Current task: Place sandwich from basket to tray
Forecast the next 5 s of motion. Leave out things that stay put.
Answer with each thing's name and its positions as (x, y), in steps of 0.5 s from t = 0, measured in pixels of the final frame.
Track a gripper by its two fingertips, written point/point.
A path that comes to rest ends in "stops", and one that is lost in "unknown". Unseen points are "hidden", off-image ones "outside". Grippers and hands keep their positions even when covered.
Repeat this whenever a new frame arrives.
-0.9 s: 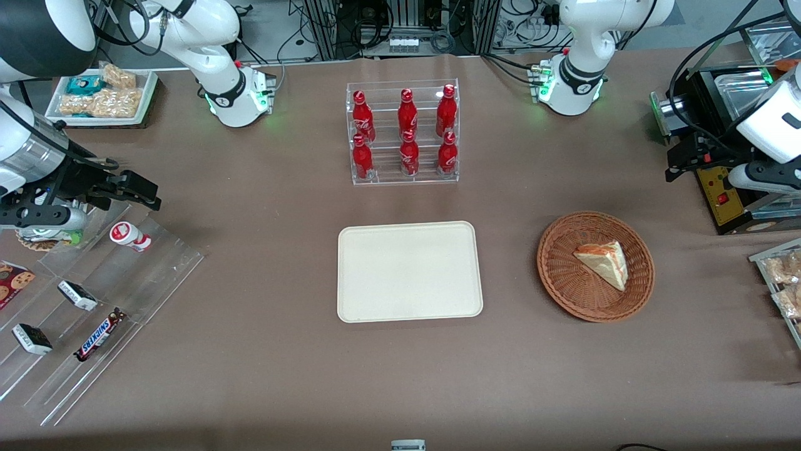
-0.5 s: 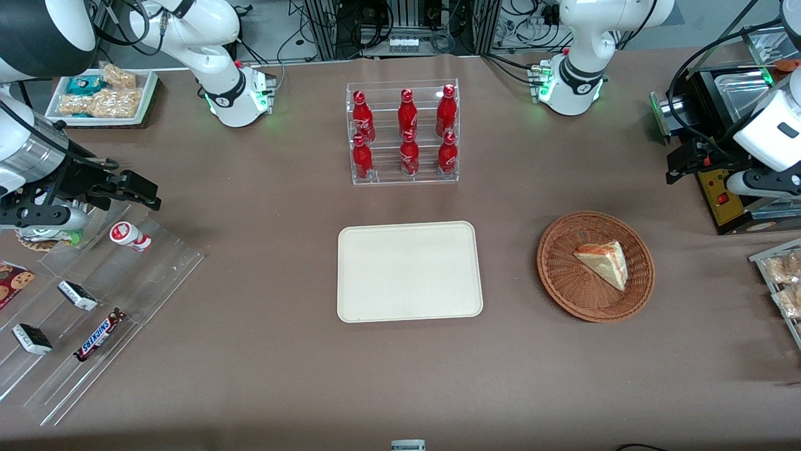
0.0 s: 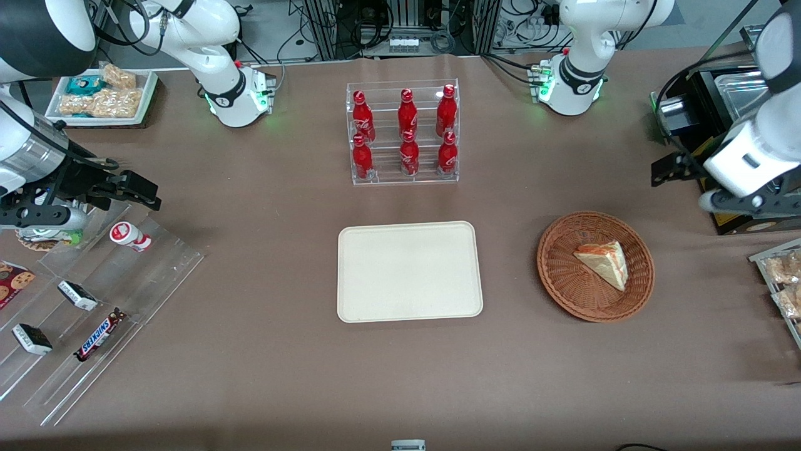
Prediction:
triangular sandwich: (605, 263) (605, 263) (605, 263) (605, 263) (593, 266) (569, 273) (504, 279) (430, 284) (411, 280) (404, 278) (404, 278)
gripper: (655, 182)/(704, 185) (617, 223)/(657, 224) (604, 246)/(633, 231) (605, 261)/(619, 234) (606, 262)/(612, 251) (599, 264)/(602, 260) (492, 277)/(496, 275) (425, 264)/(430, 263) (404, 262)/(411, 261) (399, 270)/(426, 265) (455, 275)/(494, 260)

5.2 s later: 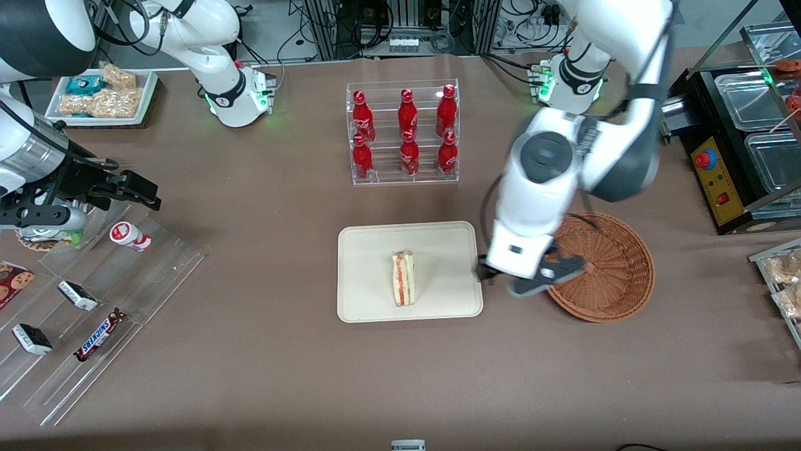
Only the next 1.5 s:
gripper: (489, 281)/(528, 265) (604, 253)/(648, 241) (688, 201)/(739, 199) (698, 179)/(752, 180)

